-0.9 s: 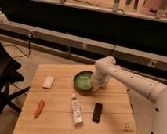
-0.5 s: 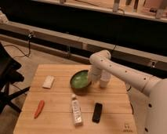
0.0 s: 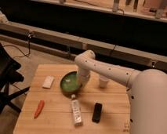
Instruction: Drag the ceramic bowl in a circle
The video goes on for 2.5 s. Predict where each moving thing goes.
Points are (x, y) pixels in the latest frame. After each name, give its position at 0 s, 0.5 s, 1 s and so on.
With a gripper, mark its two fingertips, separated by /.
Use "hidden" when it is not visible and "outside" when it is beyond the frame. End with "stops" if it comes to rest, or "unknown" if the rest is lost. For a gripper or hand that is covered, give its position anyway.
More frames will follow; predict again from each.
green ceramic bowl: (71, 83) (71, 84) (75, 85) (79, 84) (80, 83) (82, 83)
robot gripper: (78, 85)/(81, 89) (79, 86)/(82, 89) (83, 87)/(86, 90) (86, 85)/(90, 89) (88, 84)/(92, 88) (91, 84)/(94, 88)

